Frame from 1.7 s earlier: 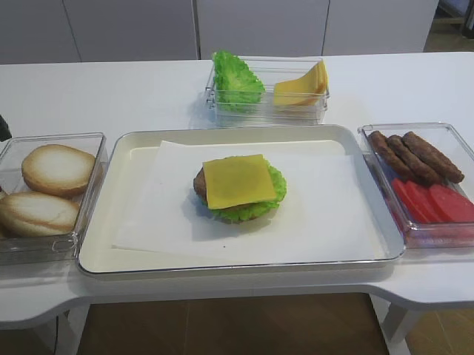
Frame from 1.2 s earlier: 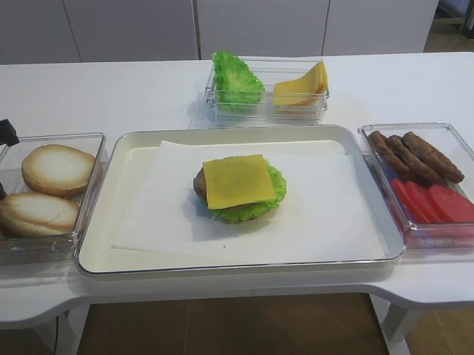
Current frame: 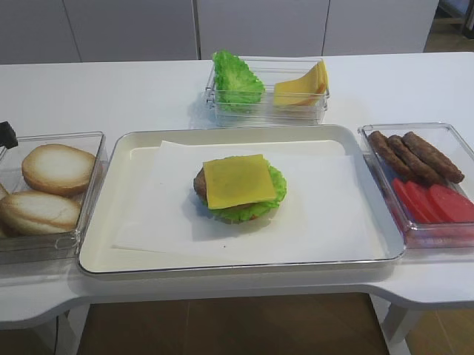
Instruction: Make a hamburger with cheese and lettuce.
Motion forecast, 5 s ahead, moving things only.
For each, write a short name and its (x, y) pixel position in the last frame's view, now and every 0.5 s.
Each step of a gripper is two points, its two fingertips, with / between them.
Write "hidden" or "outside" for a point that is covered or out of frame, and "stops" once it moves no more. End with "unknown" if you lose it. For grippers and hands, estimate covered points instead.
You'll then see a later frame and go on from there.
sesame top bun: (1, 208) (1, 208) (2, 206) (3, 202) (3, 200) hidden hidden hidden hidden (73, 143) (141, 139)
robot's left gripper: outside outside outside outside outside outside outside outside outside (49, 125)/(69, 130) (137, 117)/(152, 128)

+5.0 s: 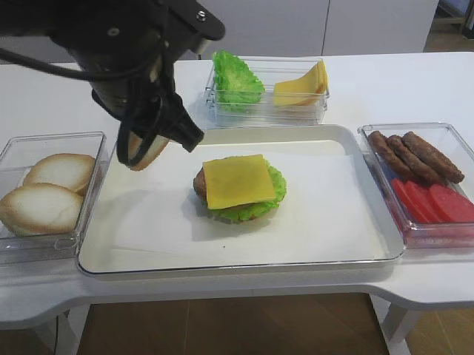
sesame top bun: (147, 138) (192, 125) hidden hidden (265, 169) (266, 169) (267, 170) (249, 165) (243, 168) hidden hidden
robot's left gripper: (142, 116)/(156, 128) (200, 102)/(211, 118) (234, 120)/(242, 137) (244, 131)/(251, 147) (259, 148)/(266, 164) (265, 156)/(271, 172) (273, 144)/(276, 161) (258, 140)/(260, 157) (246, 143)/(249, 160) (234, 135)/(238, 151) (236, 143)/(240, 159)

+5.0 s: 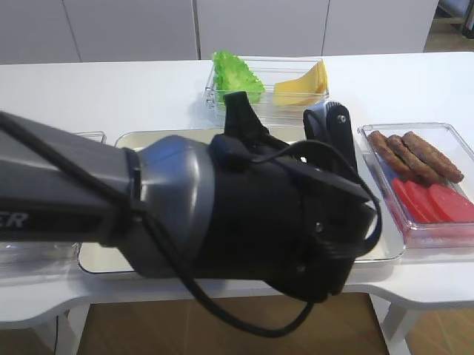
robot's left gripper: (236, 143)/(240, 159) (237, 142)/(241, 157) (240, 144)/(243, 159) (250, 147)/(254, 171) (245, 142)/(252, 176) (233, 148)/(245, 189) (227, 154)/(242, 201) (224, 159)/(241, 207) (221, 156)/(241, 204) (211, 152)/(236, 202) (160, 133)/(195, 178)

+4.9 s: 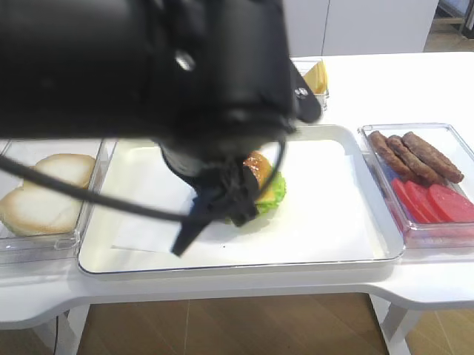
robot's left gripper: (178, 139)/(210, 186) (113, 138)/(152, 173) (60, 149)/(104, 166) (9, 142)/(57, 147) outside outside outside stops

